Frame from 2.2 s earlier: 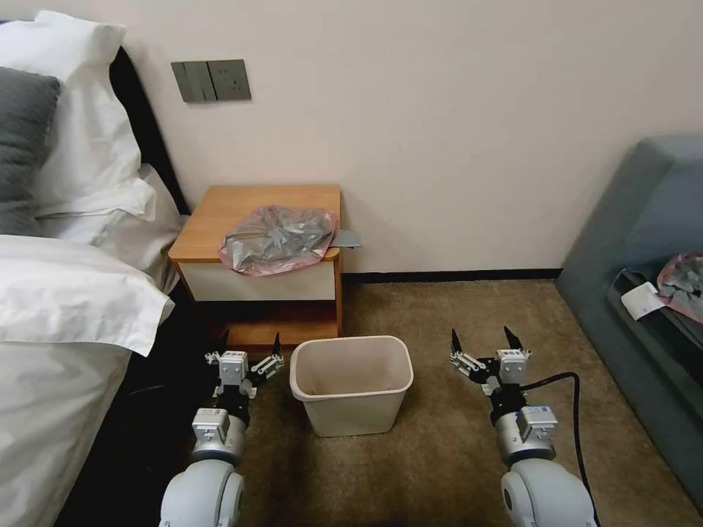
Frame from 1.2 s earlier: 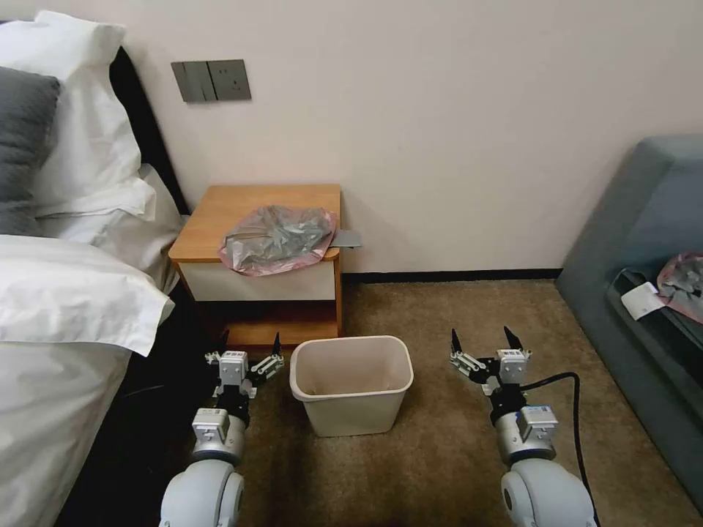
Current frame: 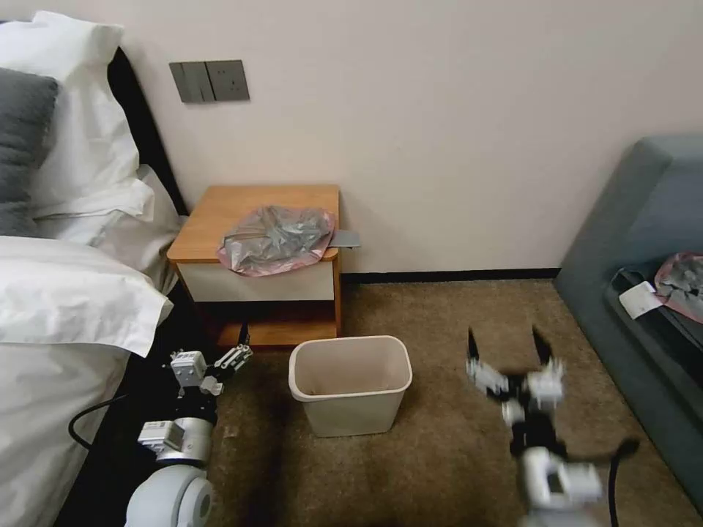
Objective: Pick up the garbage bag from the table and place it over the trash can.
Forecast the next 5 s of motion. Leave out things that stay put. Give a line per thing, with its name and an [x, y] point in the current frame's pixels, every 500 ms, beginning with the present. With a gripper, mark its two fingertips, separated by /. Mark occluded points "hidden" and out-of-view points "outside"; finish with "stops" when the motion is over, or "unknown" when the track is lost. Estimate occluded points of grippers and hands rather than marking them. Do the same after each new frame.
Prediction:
gray garbage bag with pink edge: [281, 239] [281, 239] [281, 239] [281, 239] [281, 239] [281, 239] [281, 239] [281, 239] [281, 239] [284, 241] [286, 265]
robot's left gripper: [195, 325]/[245, 319] [194, 331]/[244, 326] [202, 334]/[251, 330] [210, 338]/[257, 333] [209, 342]/[256, 337] [212, 341]/[259, 335] [212, 341]/[259, 335] [211, 342]/[257, 337] [216, 348]/[262, 342] [218, 355]/[264, 349] [205, 347]/[252, 337]
robot's right gripper: [534, 342]/[472, 343] [521, 296]/[460, 302] [490, 269]/[436, 286] [440, 255]/[401, 284] [400, 241]/[372, 273] [396, 224]/[375, 259] [374, 226]/[357, 263] [361, 224]/[349, 258] [349, 234]/[344, 249] [349, 241]/[349, 241] [358, 256]/[357, 256]

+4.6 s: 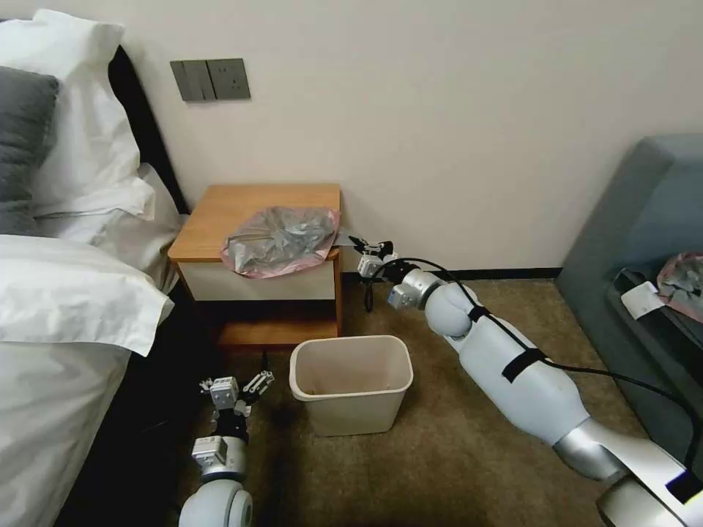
gray garbage bag with pink edge: [285, 242] [287, 271] [294, 296] [300, 323] [311, 355] [319, 370] stops
robot's left gripper: [219, 356]/[265, 349] [199, 343]/[248, 332] [179, 325]/[230, 312] [166, 315]/[217, 301] [159, 309]/[210, 294] [170, 315]/[220, 300] [186, 314]/[235, 300] [194, 313]/[243, 301] [229, 319]/[274, 311] [276, 356]/[314, 345] [273, 357]/[310, 346]
robot's right gripper: [350, 239]/[350, 239] [358, 265]/[358, 265] [364, 320]/[364, 320] [374, 339]/[374, 339] [385, 348]/[385, 349] [390, 345]/[389, 348] [394, 333]/[386, 360] [409, 322]/[402, 370] [421, 301]/[409, 350] [413, 308]/[399, 357] [414, 314]/[400, 363]

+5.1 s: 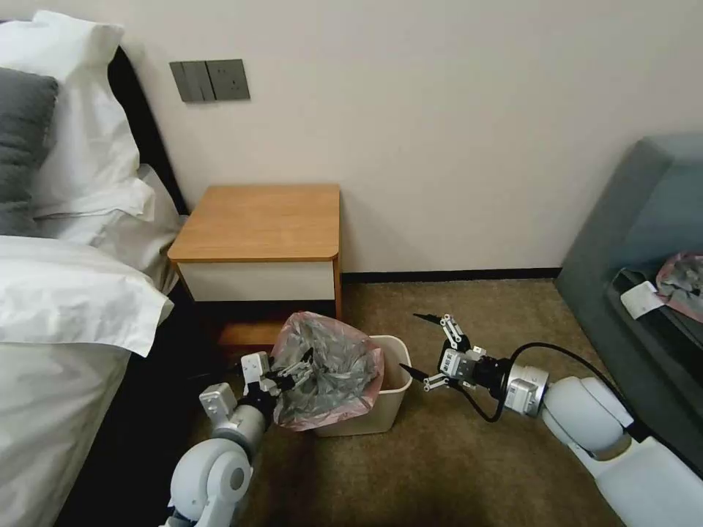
gray garbage bag with pink edge: [324, 371] [325, 371] [325, 372] [326, 374] [324, 374] [324, 373] [328, 372] [328, 372] [324, 371] [318, 369] [315, 347]
beige trash can: [351, 384] [351, 384] [351, 384] [351, 384] [351, 384] [351, 384] [351, 384] [351, 384] [352, 386] [347, 386] [346, 348]
robot's left gripper: [273, 358]/[311, 348] [262, 354]/[303, 345] [280, 366]/[320, 358] [280, 364]/[319, 355] [271, 368]/[310, 358] [267, 360]/[307, 352] [279, 365]/[315, 358] [282, 369]/[316, 362] [292, 369]/[307, 366] [291, 369]/[296, 368] [282, 341]/[287, 340]
robot's right gripper: [416, 316]/[402, 364] [420, 317]/[405, 366] [419, 319]/[403, 367] [427, 321]/[411, 369] [434, 323]/[417, 370] [431, 324]/[415, 372] [433, 327]/[417, 374] [437, 328]/[420, 374] [438, 326]/[420, 372] [437, 323]/[419, 369] [429, 289]/[385, 317]

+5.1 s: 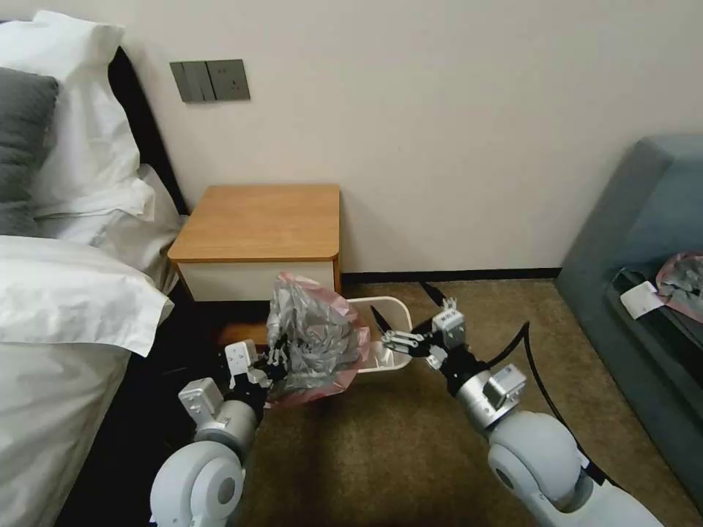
gray garbage bag with pink edge: [315, 341] [310, 341] [308, 341] [307, 341] [306, 342] [310, 344] [319, 347] [328, 350] [333, 345] [334, 336] [329, 323]
robot's left gripper: [280, 336]/[285, 335] [272, 336]/[277, 335] [272, 334]/[277, 333] [271, 337]/[276, 335] [271, 336]/[277, 334] [271, 338]/[276, 336] [271, 341]/[276, 339] [269, 343]/[274, 341] [270, 342]/[275, 341] [267, 339]/[272, 338] [261, 322]/[266, 320]
robot's right gripper: [422, 284]/[375, 309] [375, 308]/[331, 326] [371, 315]/[329, 324] [354, 320]/[323, 326] [341, 321]/[331, 324] [346, 315]/[346, 315] [367, 305]/[367, 305] [390, 297]/[390, 297] [411, 290]/[411, 290] [442, 285]/[428, 292] [427, 287]/[387, 297]

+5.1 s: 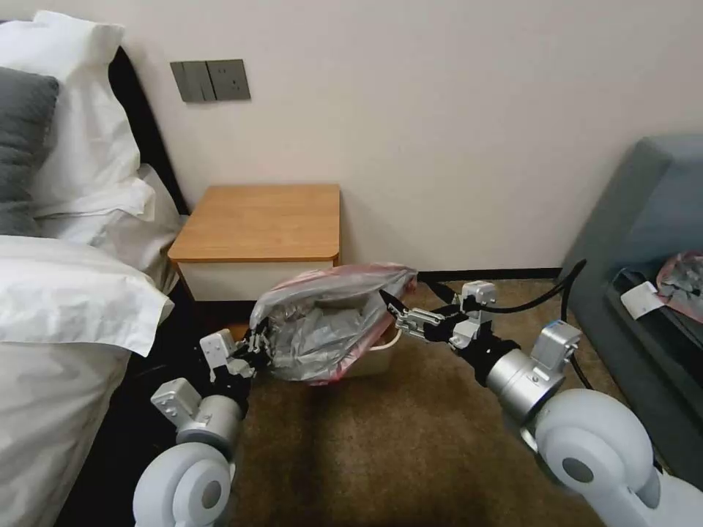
gray garbage bag with pink edge: [327, 321] [324, 304] [325, 301] [325, 299] [325, 298] [328, 300] [342, 301] [348, 299] [345, 296] [360, 304] [362, 306]
beige trash can: [333, 332] [330, 316] [330, 314] [331, 313] [330, 312] [330, 309] [343, 316] [349, 315] [347, 308] [360, 314] [361, 314]
robot's left gripper: [261, 319]/[265, 317] [254, 309]/[259, 307] [253, 304]/[258, 301] [256, 306]/[260, 304] [256, 308]/[260, 305] [253, 304]/[257, 302] [261, 303]/[265, 300] [281, 310]/[285, 307] [274, 301]/[277, 297] [289, 305]/[292, 301] [297, 304]/[300, 299]
robot's right gripper: [427, 283]/[384, 293] [433, 282]/[396, 272] [417, 273]/[390, 260] [403, 262]/[388, 255] [397, 258]/[397, 258] [402, 267]/[402, 267] [418, 277]/[418, 277] [431, 277]/[431, 277] [420, 295]/[420, 295] [435, 295]/[435, 295] [425, 300]/[425, 300]

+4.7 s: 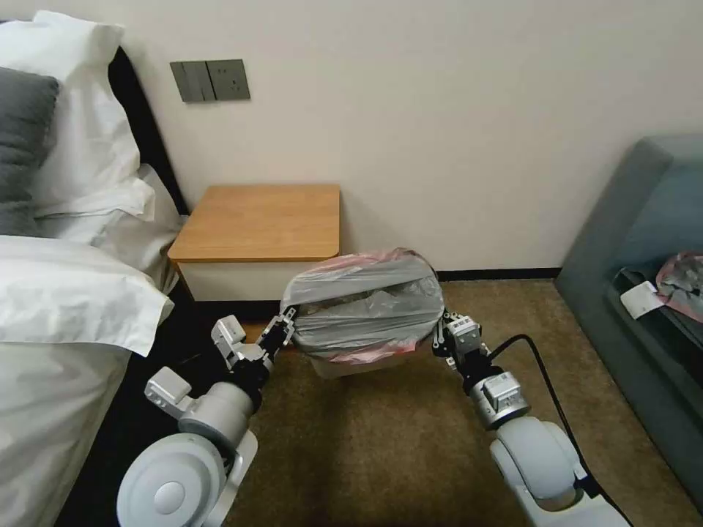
gray garbage bag with pink edge: [364, 305] [362, 306] [362, 307] [366, 306] [351, 301] [335, 291] [326, 282] [330, 286] stops
beige trash can: [362, 315] [361, 313] [361, 311] [365, 310] [353, 305] [338, 296] [330, 289] [335, 293] stops
robot's left gripper: [294, 305]/[297, 301] [296, 304]/[299, 300] [294, 311]/[297, 308] [300, 305]/[303, 302] [276, 300]/[279, 297] [263, 300]/[266, 296] [256, 296]/[257, 292] [259, 304]/[260, 300] stops
robot's right gripper: [429, 298]/[429, 298] [428, 299]/[427, 299] [444, 282]/[444, 282] [447, 289]/[447, 289] [458, 285]/[440, 300] [504, 259]/[447, 286] [470, 287]/[437, 272] [449, 287]/[429, 266] [427, 282]/[410, 260] [422, 273]/[410, 259] [416, 265]/[414, 263]

